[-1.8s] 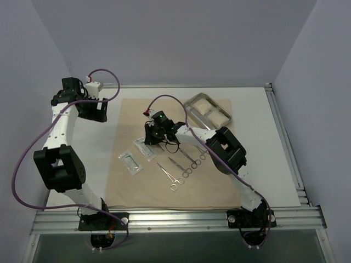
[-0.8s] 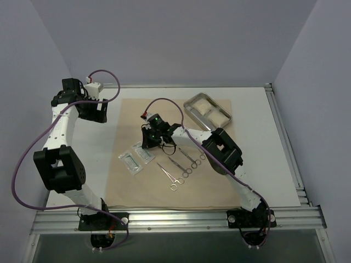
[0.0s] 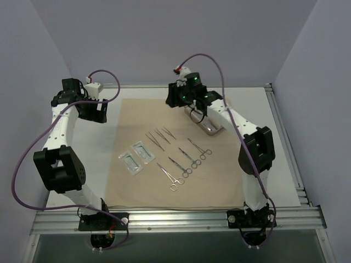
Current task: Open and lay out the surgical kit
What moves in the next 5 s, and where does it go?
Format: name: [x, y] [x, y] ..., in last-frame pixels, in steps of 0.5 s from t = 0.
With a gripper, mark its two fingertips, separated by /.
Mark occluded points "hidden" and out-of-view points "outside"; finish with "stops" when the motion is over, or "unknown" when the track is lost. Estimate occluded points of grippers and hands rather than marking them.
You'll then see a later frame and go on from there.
white gauze pad: hidden hidden [202, 106] [201, 105] [190, 102] [171, 98] [158, 105] [149, 109] [135, 123] [131, 127] [131, 128]
robot's left gripper: [90, 117]/[106, 120] [88, 114]/[105, 118] [103, 116]/[118, 121] [122, 120]/[135, 127] [124, 112]/[137, 118] [141, 100]/[153, 107] [144, 102]/[156, 107] [146, 109]/[146, 109] [128, 120]/[128, 120] [127, 125]/[127, 125] [122, 125]/[129, 127]
robot's right gripper: [167, 103]/[174, 101] [206, 101]/[209, 100] [204, 105]/[210, 103] [206, 105]/[208, 105] [210, 94]/[211, 94] [178, 98]/[179, 98] [160, 105]/[161, 105] [154, 111]/[155, 111] [152, 116]/[158, 115] [168, 106]/[175, 106] [210, 105]/[217, 105]

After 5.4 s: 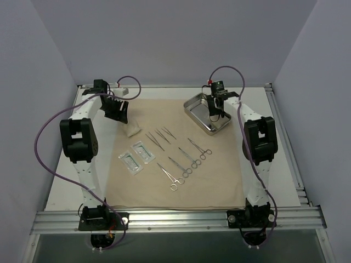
white gauze pad: [218, 118] [218, 118] [213, 107] [201, 100] [166, 106] [156, 106] [153, 108] [151, 113] [150, 117] stops
robot's left gripper: [119, 120]/[128, 123] [115, 119]/[125, 122] [115, 115]/[125, 118] [129, 110]/[140, 115] [144, 103]/[155, 108] [150, 107]/[153, 108] [147, 107]/[147, 107] [145, 111]/[145, 111] [142, 112]/[145, 114] [138, 107]/[145, 113] [136, 95]/[147, 102]
robot's right gripper: [214, 114]/[222, 112] [219, 116]/[222, 115] [219, 112]/[220, 112] [198, 92]/[199, 92] [164, 104]/[166, 104] [158, 106]/[159, 106] [154, 113]/[161, 111] [167, 115]/[173, 113] [166, 115]/[173, 113] [167, 115]/[175, 113] [200, 99]/[213, 99]

